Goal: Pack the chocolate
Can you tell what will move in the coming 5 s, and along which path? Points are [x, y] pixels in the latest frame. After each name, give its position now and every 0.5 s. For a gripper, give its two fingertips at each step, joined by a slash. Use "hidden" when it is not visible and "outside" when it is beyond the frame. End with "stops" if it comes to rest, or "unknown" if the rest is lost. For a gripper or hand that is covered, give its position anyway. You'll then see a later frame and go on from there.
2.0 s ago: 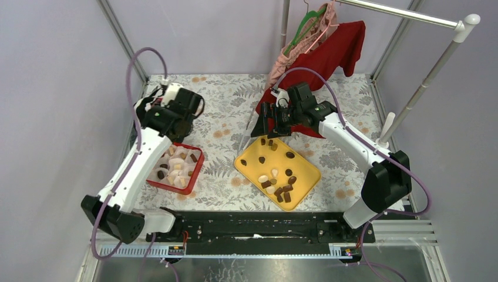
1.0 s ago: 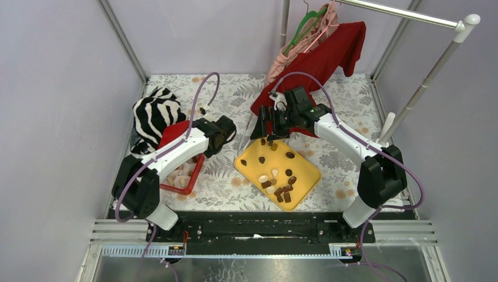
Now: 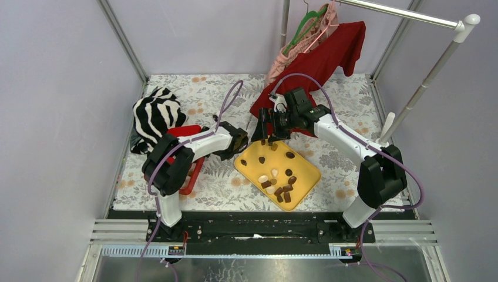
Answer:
red square lid: [187, 139] [191, 138] [196, 135] [198, 133] [191, 137] [188, 135] hidden [206, 106] [216, 110] [218, 112] [226, 113]
robot's left gripper: [184, 145]/[185, 145] [190, 145]/[191, 146] [200, 141]/[201, 142] [200, 137]/[201, 138] [191, 144]/[192, 145] [189, 140]/[190, 141] [193, 108]/[195, 108] [197, 97]/[199, 96] [202, 105]/[203, 103] [206, 110]/[207, 109] [201, 117]/[213, 101]
robot's right gripper: [252, 140]/[268, 140] [253, 141]/[268, 142] [257, 142]/[273, 143] [258, 140]/[275, 141] [255, 146]/[270, 146] [253, 144]/[268, 144] [251, 120]/[266, 119] [235, 125]/[252, 115] [225, 133]/[241, 113] [220, 123]/[227, 113] [219, 119]/[220, 117]

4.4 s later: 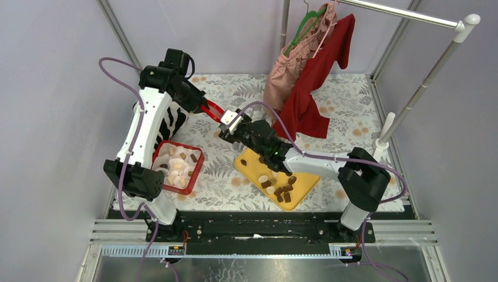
red square lid: [216, 112] [224, 113] [232, 113] [240, 122] [244, 130] [244, 133] [243, 134] [242, 135] [241, 136] stops
robot's left gripper: [205, 109]/[206, 108] [204, 115]/[211, 106] [169, 106]/[183, 85] [137, 173]/[150, 153] [154, 184]/[165, 164] [161, 186]/[172, 167] [168, 182]/[178, 164] [163, 189]/[173, 170] [168, 183]/[177, 169] [174, 180]/[178, 173] [174, 183]/[178, 176]
robot's right gripper: [220, 126]/[229, 113] [219, 118]/[220, 117] [232, 119]/[233, 118] [246, 131]/[247, 129] [248, 137]/[249, 135] [247, 137]/[248, 136] [247, 138]/[248, 137] [246, 140]/[247, 139] [244, 142]/[245, 141] stops

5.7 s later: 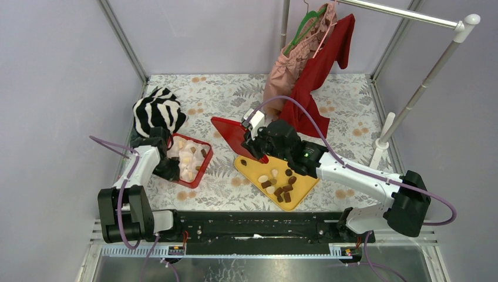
red square lid: [238, 139] [238, 140] [240, 135] [243, 129] [232, 116] [218, 119] [215, 120] [211, 128] [203, 134] [201, 143] [204, 146]
red box of chocolates: [186, 160] [192, 159] [200, 156] [208, 153] stops
robot's left gripper: [177, 179]/[177, 179] [182, 178]/[182, 178] [195, 172]/[195, 172] [191, 168]/[202, 155] [163, 137]/[178, 120] [174, 140]/[185, 122] [183, 143]/[192, 127] [151, 139]/[160, 118] [143, 130]/[154, 111] [150, 132]/[165, 116] [162, 140]/[178, 127]
robot's right gripper: [242, 144]/[242, 143] [241, 145]/[242, 143] [242, 143]/[243, 142] [245, 135]/[246, 134] [236, 111]/[237, 110] [219, 123]/[219, 123] [219, 116]/[219, 117] [217, 126]/[218, 126] [202, 133]/[203, 133] [202, 142]/[203, 142] [206, 144]/[207, 145]

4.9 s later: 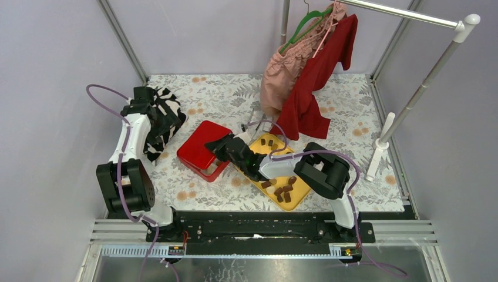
robot's left gripper: [161, 139]/[177, 126] [162, 139]/[178, 125] [166, 144]/[181, 130] [167, 145]/[183, 132] [168, 146]/[184, 133] [173, 148]/[188, 135] [177, 137]/[191, 126] [191, 129]/[205, 119] [197, 127]/[209, 118] stops
robot's right gripper: [206, 144]/[206, 145] [206, 142]/[206, 143] [204, 147]/[206, 149] [206, 146]/[213, 155] [212, 149]/[221, 159] [222, 162]/[233, 167] [219, 147]/[225, 146] [222, 168]/[226, 167] [223, 175]/[227, 174] [216, 174]/[222, 173] [209, 167]/[216, 166]

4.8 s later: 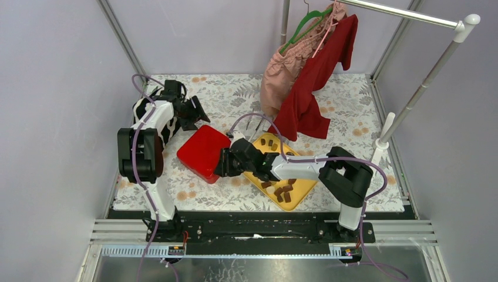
robot's left gripper: [197, 127]/[209, 120] [196, 122]/[208, 115] [202, 119]/[213, 111] [205, 120]/[217, 113] [206, 122]/[218, 115] [206, 123]/[217, 116] [200, 118]/[214, 110] [186, 130]/[202, 120] [190, 134]/[205, 124] stops
robot's right gripper: [214, 172]/[221, 171] [204, 160]/[212, 159] [220, 153]/[227, 153] [230, 138]/[239, 140] [227, 138]/[235, 140] [224, 138]/[233, 139] [231, 135]/[243, 137] [225, 162]/[240, 163] [218, 159]/[232, 162] [219, 158]/[229, 162] [222, 158]/[225, 161]

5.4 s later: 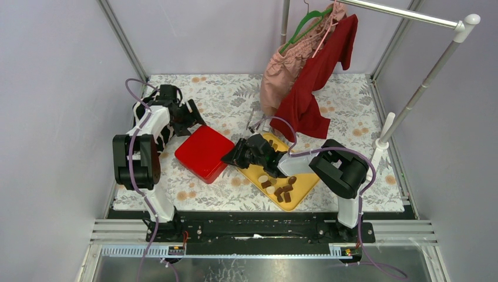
robot's left gripper: [191, 133]/[205, 124] [191, 133]/[205, 124] [192, 134]/[205, 125] [193, 134]/[206, 126] [192, 138]/[206, 129] [194, 135]/[203, 128] [186, 138]/[200, 129] [191, 139]/[200, 131] [192, 137]/[201, 128] [190, 138]/[200, 130] [190, 141]/[200, 133]
robot's right gripper: [222, 159]/[225, 160] [223, 158]/[226, 160] [224, 158]/[232, 163] [227, 159]/[233, 162] [225, 158]/[233, 161] [224, 157]/[232, 161] [225, 159]/[231, 162] [225, 159]/[231, 162] [224, 158]/[232, 162] [218, 165]/[229, 170] [214, 174]/[225, 178]

